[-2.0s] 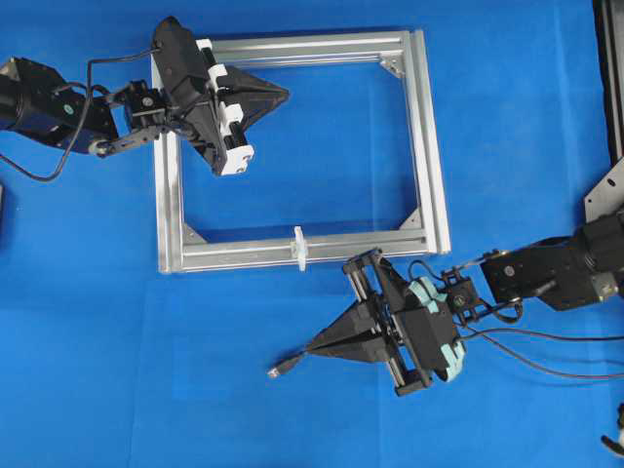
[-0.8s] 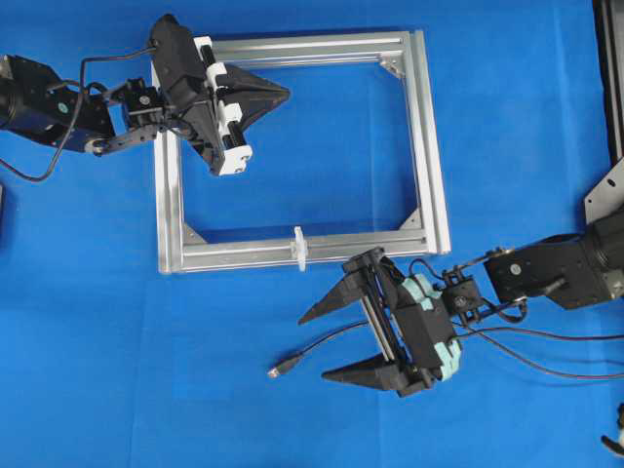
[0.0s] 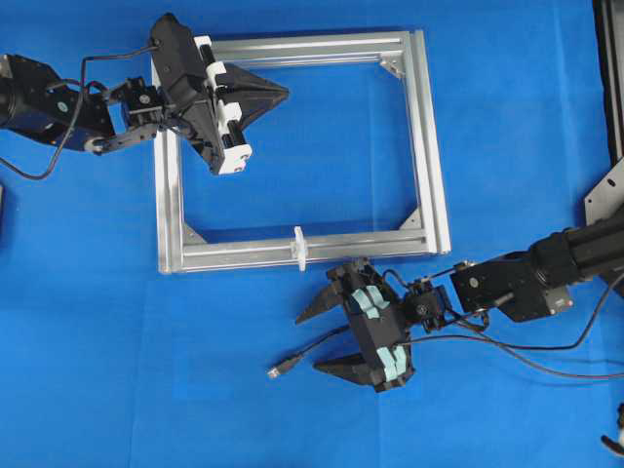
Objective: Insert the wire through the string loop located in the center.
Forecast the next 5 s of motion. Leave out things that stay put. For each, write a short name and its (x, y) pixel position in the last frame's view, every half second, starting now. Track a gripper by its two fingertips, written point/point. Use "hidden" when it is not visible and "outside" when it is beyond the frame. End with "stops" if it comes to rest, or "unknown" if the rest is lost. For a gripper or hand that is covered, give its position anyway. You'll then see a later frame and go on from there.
black wire with USB plug: (446, 330) (446, 329) (446, 328) (446, 328) (447, 328) (447, 328) (451, 326) (477, 312) (482, 310) (477, 290) (477, 271)
robot's right gripper: (315, 374)/(298, 323) (307, 348)/(306, 347) (309, 346)/(309, 345) (314, 345)/(314, 344) (315, 347)/(314, 345) (315, 347)/(314, 345) (319, 346)/(319, 344) (361, 332)/(361, 330) (371, 329)/(371, 327) (361, 290)/(361, 289) (357, 249)/(357, 247)

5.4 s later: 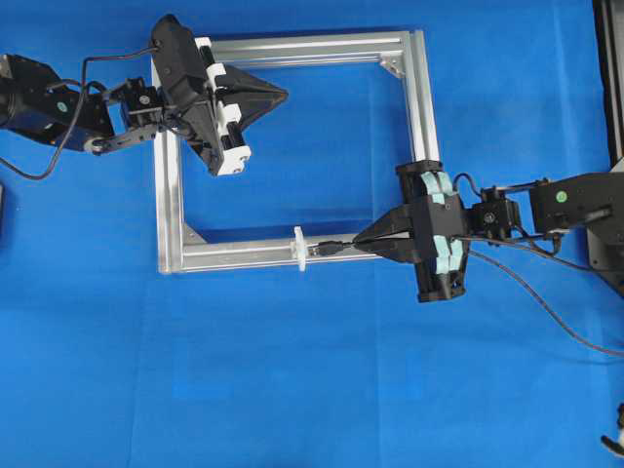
black wire with USB plug: (478, 255) (478, 255) (478, 255) (477, 256) (476, 257) (475, 257) (466, 263) (455, 270) (450, 273) stops
robot's left gripper: (279, 100)/(281, 104) (279, 100)/(281, 104) (279, 100)/(281, 104) (280, 100)/(281, 104) (279, 100)/(281, 104) (280, 100)/(281, 104) (279, 100)/(281, 104) (279, 101)/(280, 105) (277, 111)/(278, 115) (271, 196)/(271, 201) (265, 258)/(264, 262)
robot's right gripper: (358, 246)/(358, 245) (358, 246)/(358, 245) (358, 246)/(358, 245) (358, 247)/(358, 245) (358, 246)/(358, 245) (355, 246)/(355, 244) (322, 248)/(321, 247) (305, 248)/(305, 246) stops

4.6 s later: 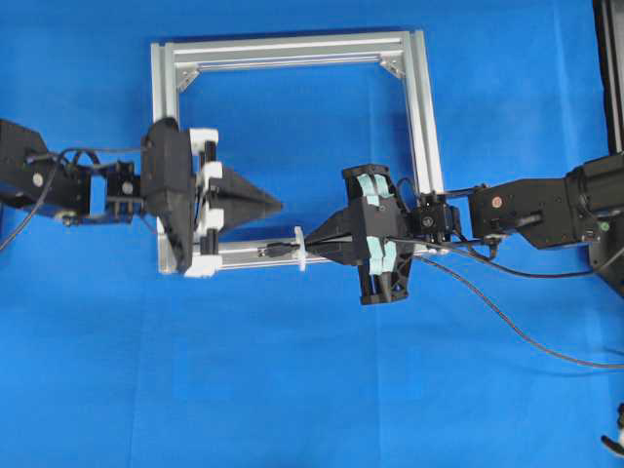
robot's left gripper: (270, 214)/(270, 218) (264, 257)/(264, 262) (266, 246)/(263, 274) (274, 227)/(268, 294) (276, 232)/(271, 297) (280, 234)/(276, 298) (280, 234)/(276, 298) (280, 235)/(276, 298) (282, 236)/(278, 295) (282, 254)/(282, 264) (282, 254)/(282, 264)

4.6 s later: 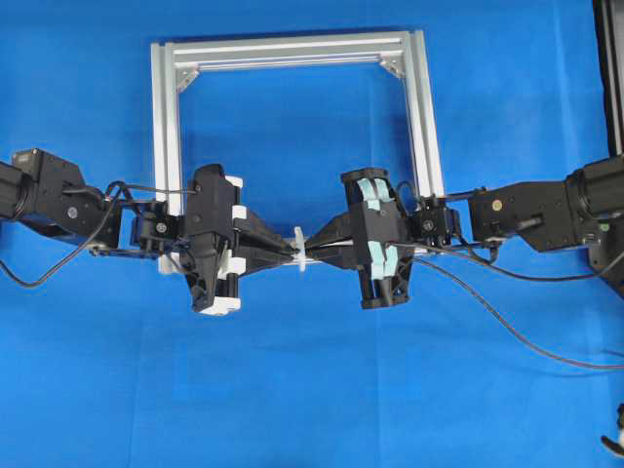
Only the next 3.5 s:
black wire with USB plug: (449, 275) (449, 277) (448, 278) (428, 293) (387, 303) (362, 302) (358, 301) (364, 306)
robot's left gripper: (283, 254)/(282, 264) (282, 255)/(282, 265) (282, 255)/(282, 265) (255, 256)/(254, 266) (181, 246)/(181, 256) (133, 239)/(132, 249) (133, 240)/(132, 250) (136, 213)/(129, 275)
robot's right gripper: (305, 251)/(305, 249) (305, 260)/(304, 239) (307, 282)/(302, 215) stops

